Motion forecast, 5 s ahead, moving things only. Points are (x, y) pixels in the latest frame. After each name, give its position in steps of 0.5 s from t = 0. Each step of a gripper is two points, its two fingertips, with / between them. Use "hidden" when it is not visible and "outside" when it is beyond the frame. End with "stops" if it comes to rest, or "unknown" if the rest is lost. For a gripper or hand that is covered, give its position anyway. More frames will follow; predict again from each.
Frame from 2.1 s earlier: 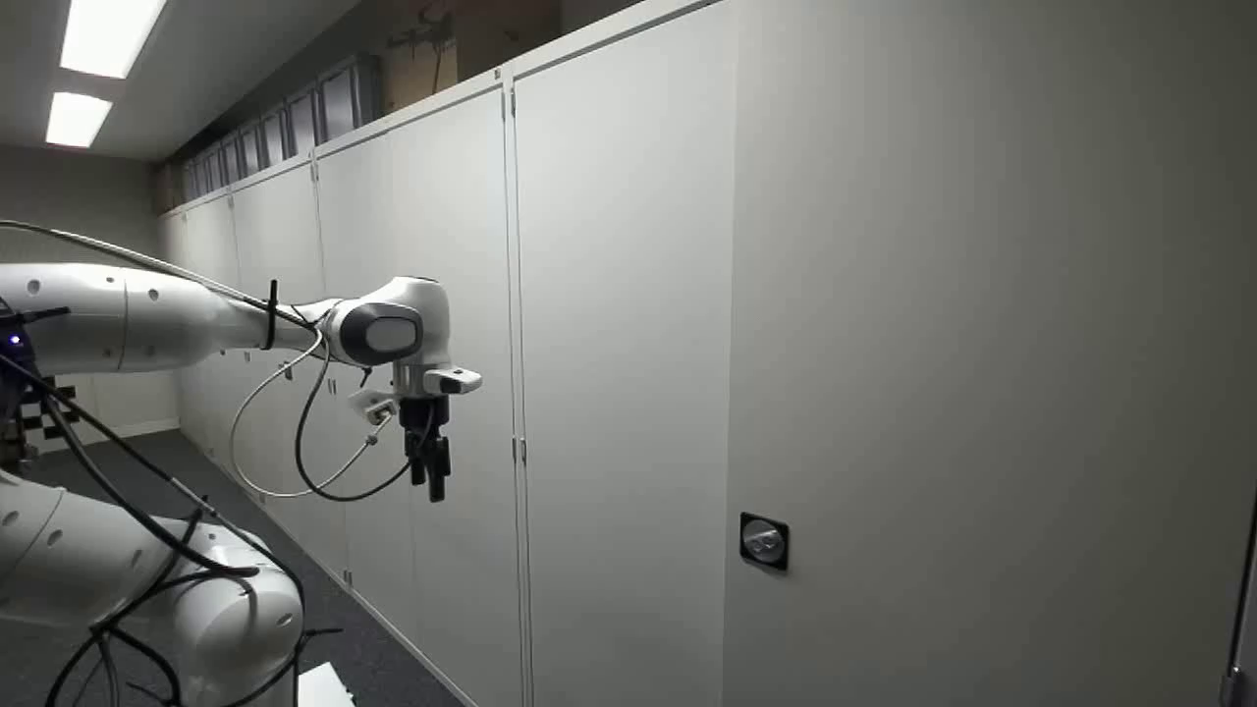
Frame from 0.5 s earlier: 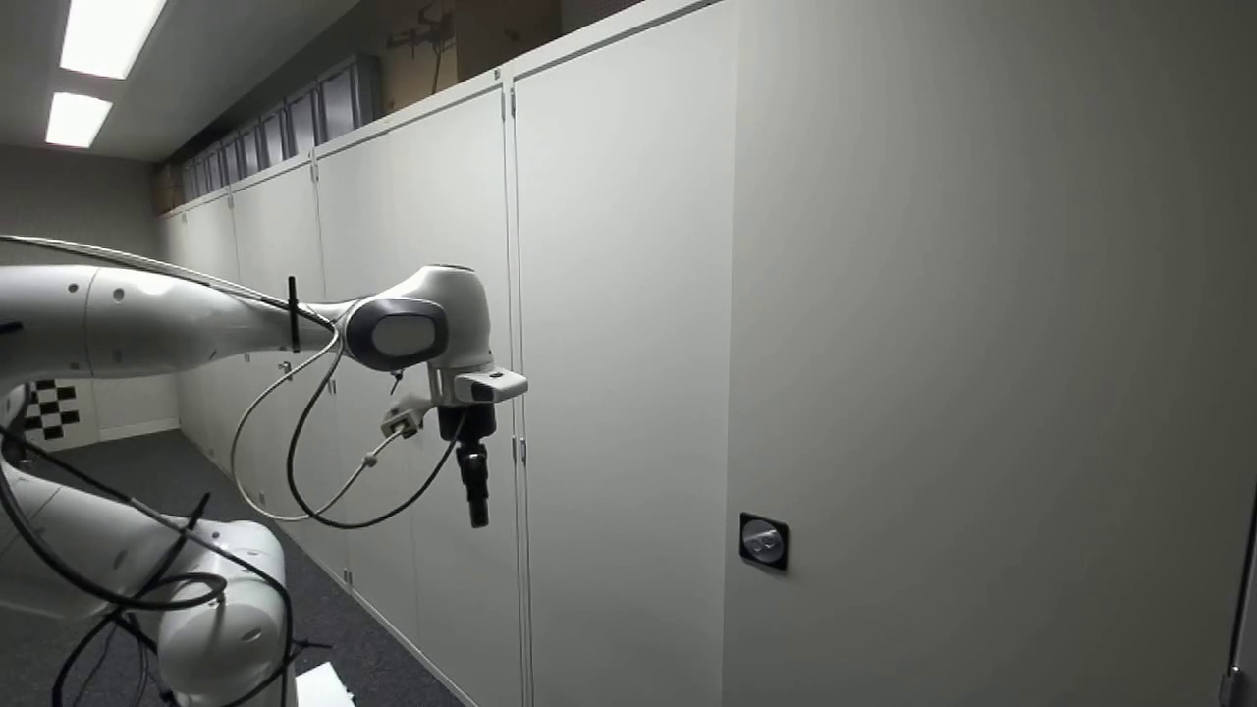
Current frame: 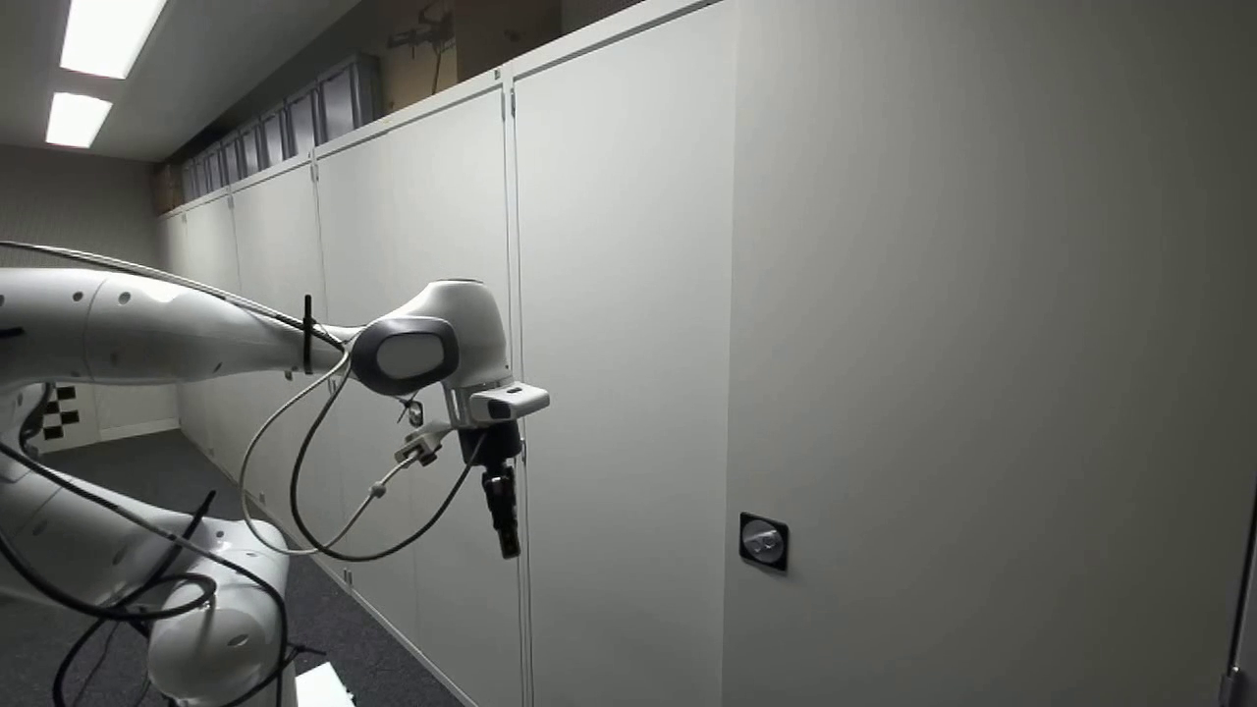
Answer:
gripper: (516, 554)/(513, 530) (569, 581)/(563, 549) (613, 599)/(604, 550) (636, 590)/(619, 530) (650, 557)/(630, 497) (652, 554)/(632, 494) (652, 554)/(632, 494) (652, 554)/(632, 494) (652, 554)/(632, 494) (652, 554)/(632, 494) (658, 578)/(639, 514)

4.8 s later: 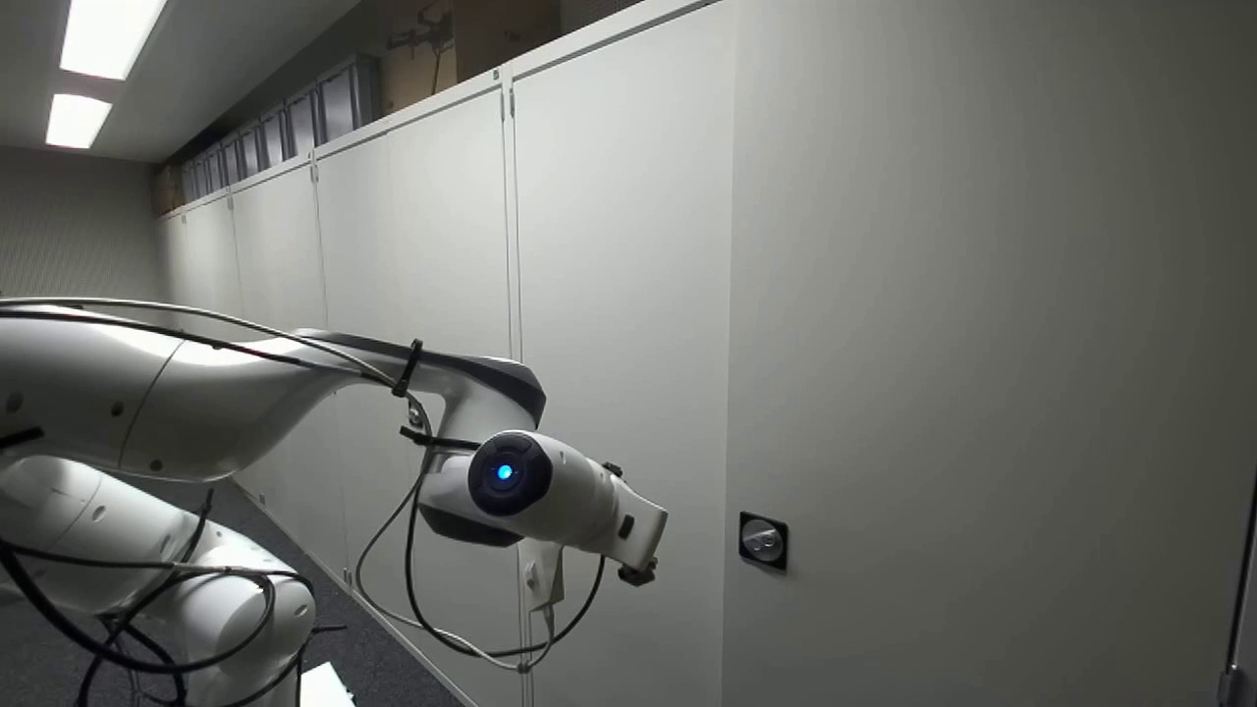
gripper: (653, 562)/(633, 501) (683, 600)/(665, 533) (728, 604)/(708, 538) (740, 591)/(717, 529) (755, 591)/(730, 528) (771, 571)/(746, 511) (785, 560)/(759, 501) (780, 559)/(755, 502) (774, 563)/(751, 507) (770, 566)/(752, 510) (762, 561)/(746, 507)

